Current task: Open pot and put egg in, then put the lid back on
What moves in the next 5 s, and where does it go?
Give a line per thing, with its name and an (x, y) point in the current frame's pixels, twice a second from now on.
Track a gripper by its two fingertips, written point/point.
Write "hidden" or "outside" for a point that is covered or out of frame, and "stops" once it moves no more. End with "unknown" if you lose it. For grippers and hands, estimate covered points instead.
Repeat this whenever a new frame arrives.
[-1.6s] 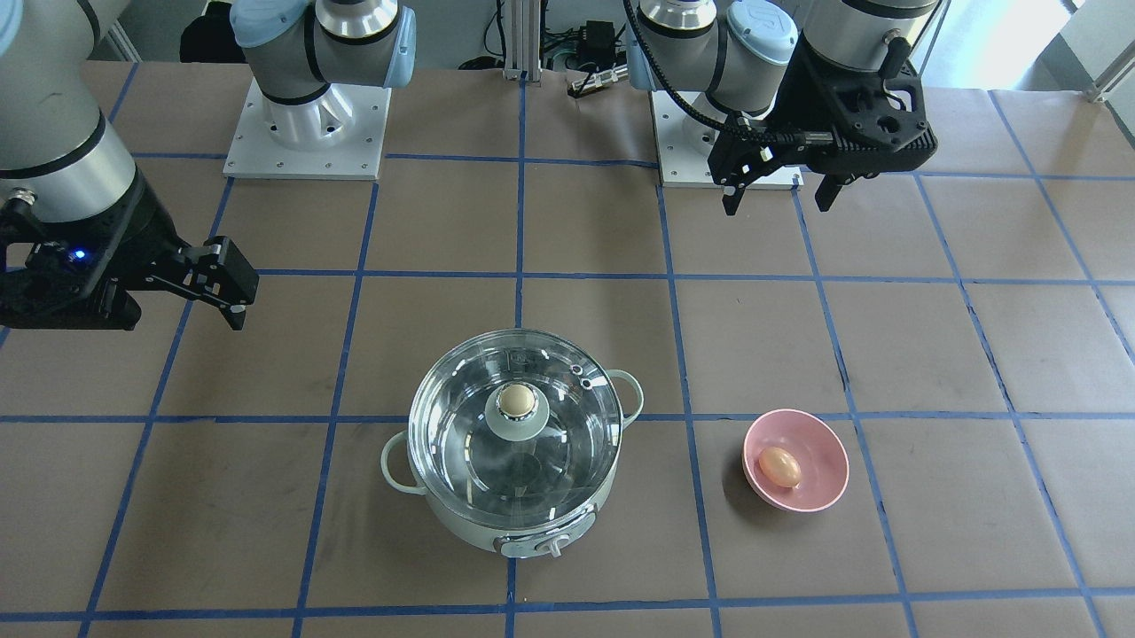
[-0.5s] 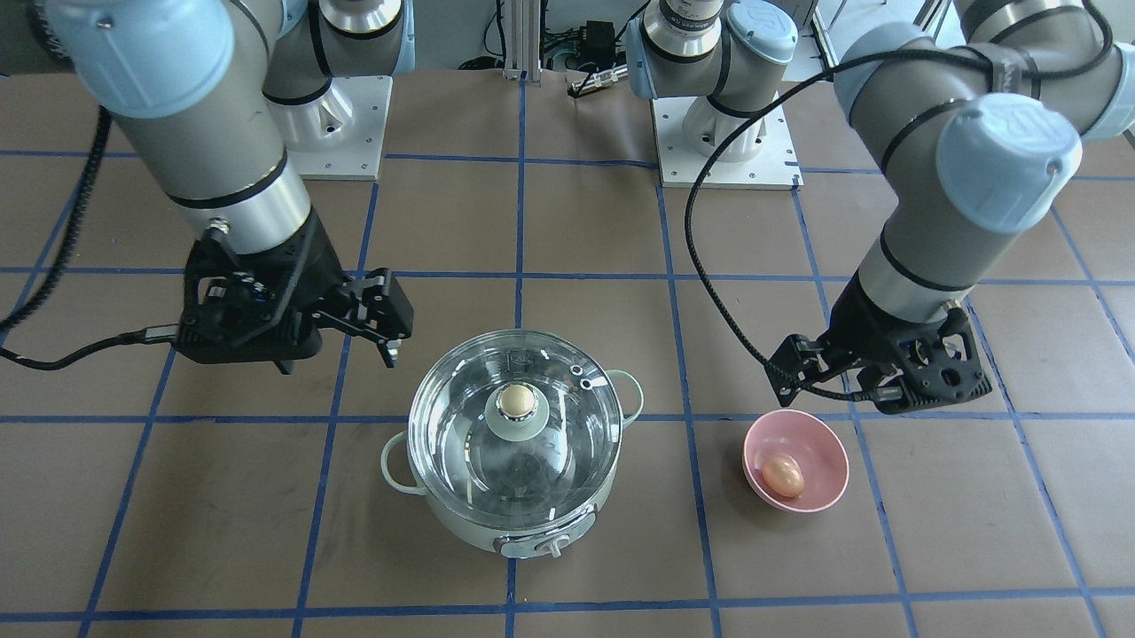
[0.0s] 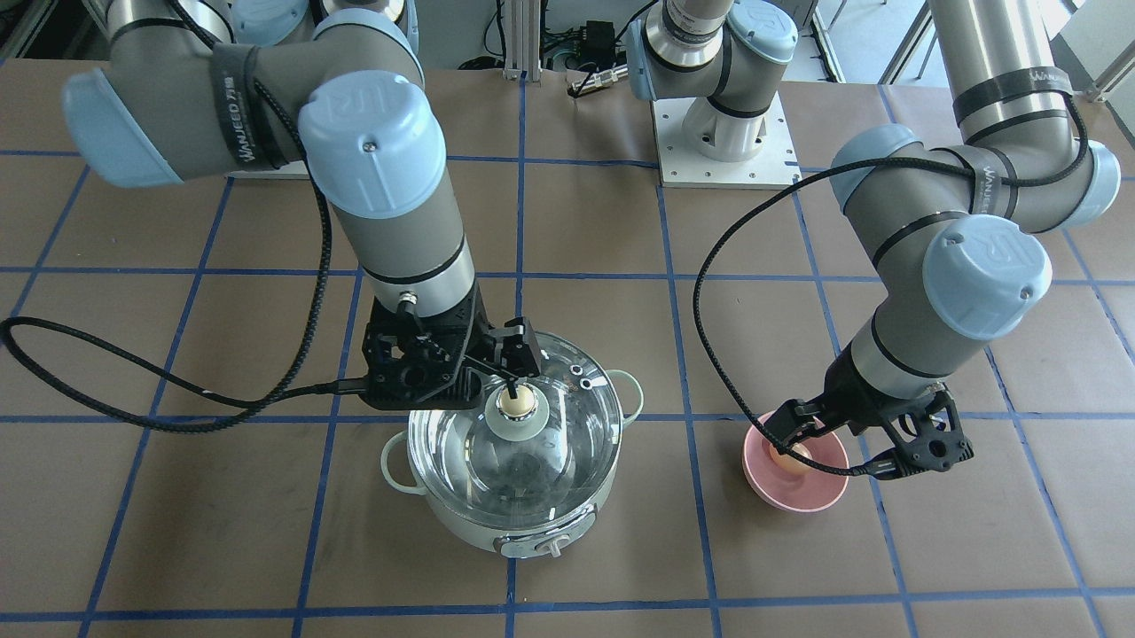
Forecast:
glass pot lid with knob: (514, 424) (514, 424) (513, 422) (511, 418) (392, 401) (294, 394) (203, 390) (159, 388) stops
brown egg: (787, 461) (789, 473) (787, 471) (784, 455) (787, 471) hidden hidden hidden hidden (828, 452) (780, 444)
robot's left gripper: (848, 429)/(780, 446) (838, 449)/(779, 473) (826, 455)/(772, 482) (817, 447)/(764, 475) (815, 446)/(768, 471) (814, 444)/(767, 469) (807, 446)/(761, 471) (806, 449)/(763, 471) (796, 454)/(770, 468) (811, 454)/(784, 469) (839, 419)/(807, 434)
robot's right gripper: (507, 393)/(422, 394) (553, 413)/(474, 411) (545, 416)/(498, 416) (539, 405)/(495, 406) (438, 379)/(390, 384) (273, 364)/(220, 372) (181, 366)/(127, 376) (181, 369)/(128, 379) stops

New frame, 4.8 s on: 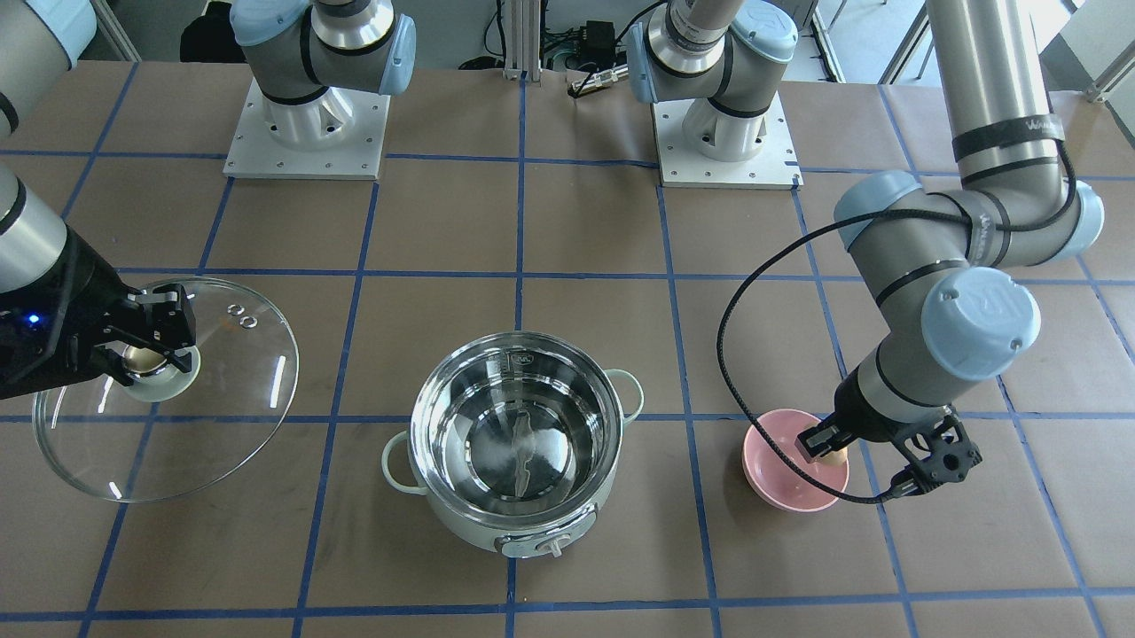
glass pot lid with knob: (167, 388) (162, 389) (158, 391) (155, 392) (158, 393) (161, 393) (161, 397) (161, 402) (247, 388) (332, 374) (440, 392)
brown egg: (828, 452) (732, 436) (636, 421) (557, 413) (527, 427) (497, 441) (478, 440) (463, 434) stops
robot's left gripper: (836, 441)/(807, 456) (791, 412)/(755, 423) (661, 400)/(619, 404) (571, 417)/(530, 418) (539, 434)/(501, 437) (509, 426)/(473, 429) (503, 412)/(454, 415) (529, 379)/(454, 382) (673, 393)/(598, 405) (829, 328)/(748, 344) (865, 265)/(780, 281)
robot's right gripper: (187, 368)/(135, 379) (187, 367)/(135, 379) (178, 369)/(125, 382) (178, 371)/(126, 384) (182, 372)/(129, 385) (184, 373)/(132, 386) (185, 378)/(133, 392) (184, 381)/(132, 394) (202, 374)/(149, 384) (359, 349)/(307, 355) (494, 366)/(447, 369)

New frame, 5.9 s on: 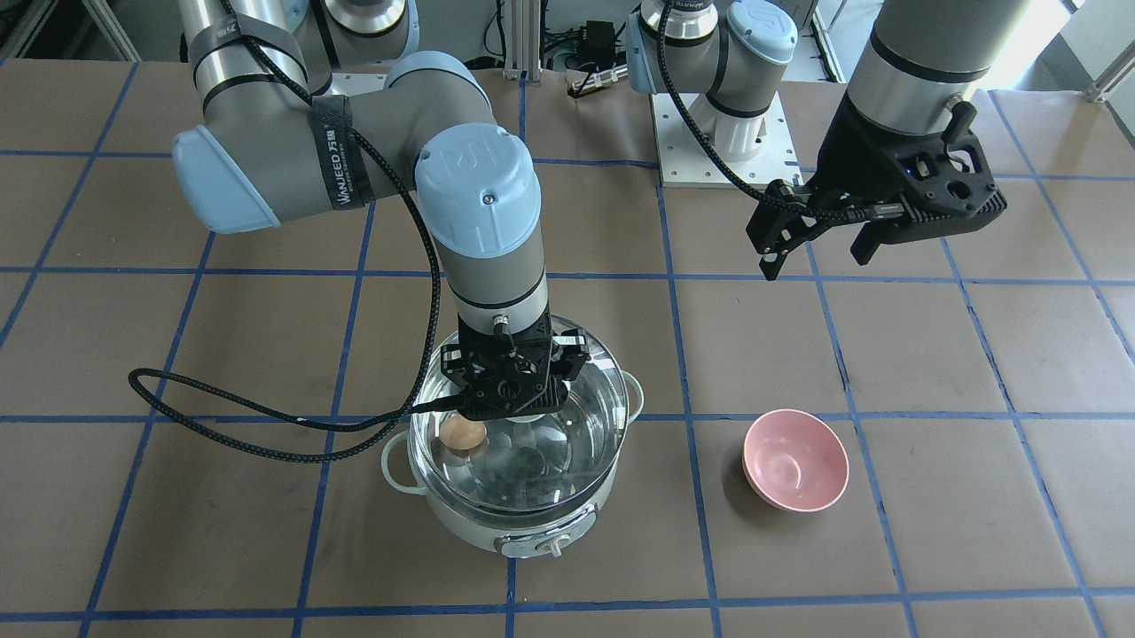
robot's left gripper: (852, 260)/(769, 275) (846, 261)/(764, 276) (840, 264)/(759, 279) (835, 265)/(755, 279) (835, 266)/(754, 280) (835, 266)/(754, 280) (837, 267)/(756, 281) (805, 260)/(721, 268) (798, 247)/(711, 251) stops
robot's right gripper: (547, 394)/(505, 399) (546, 397)/(504, 403) (547, 400)/(505, 406) (542, 404)/(500, 410) (540, 407)/(498, 414) (541, 409)/(499, 415) (544, 411)/(501, 418) (543, 411)/(502, 419) (543, 397)/(481, 409) (443, 363)/(354, 368) (247, 330)/(148, 321)

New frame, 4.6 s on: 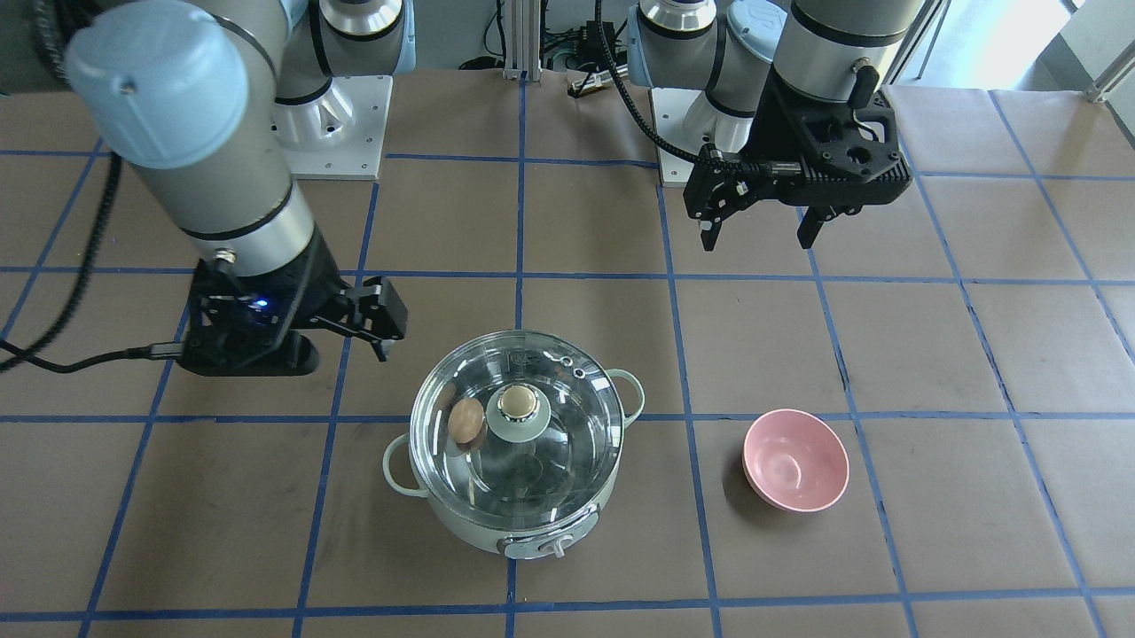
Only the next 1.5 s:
robot's right gripper: (386, 357)/(295, 358) (234, 319)/(135, 309) (257, 303)/(159, 296) (272, 305)/(177, 299)

